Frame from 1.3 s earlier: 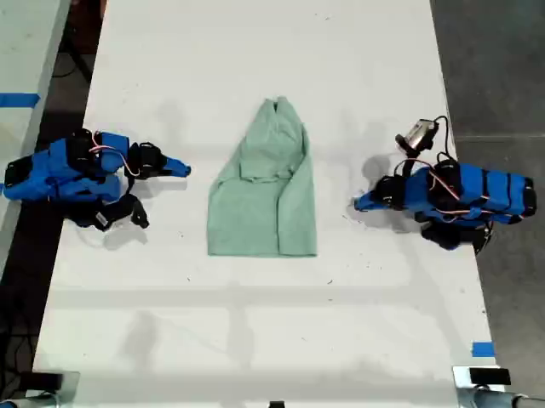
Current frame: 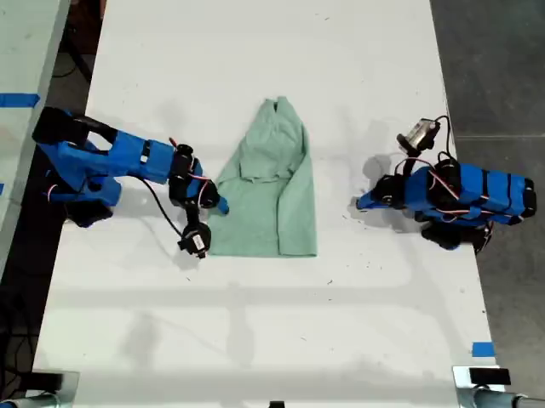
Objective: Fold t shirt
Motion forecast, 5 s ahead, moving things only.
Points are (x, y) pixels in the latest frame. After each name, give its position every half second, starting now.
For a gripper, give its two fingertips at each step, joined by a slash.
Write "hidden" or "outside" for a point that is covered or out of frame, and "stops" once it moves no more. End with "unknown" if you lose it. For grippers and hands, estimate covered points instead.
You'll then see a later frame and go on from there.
green t-shirt: (267, 192) (263, 196) (260, 201) (268, 196) stops
robot's left gripper: (206, 214)/(224, 213) (212, 218)/(213, 218) (231, 212)/(231, 212) (269, 217)/(280, 217) (282, 208)/(298, 205) (239, 166)/(241, 165) (183, 173)/(183, 173) (190, 183)/(190, 183) stops

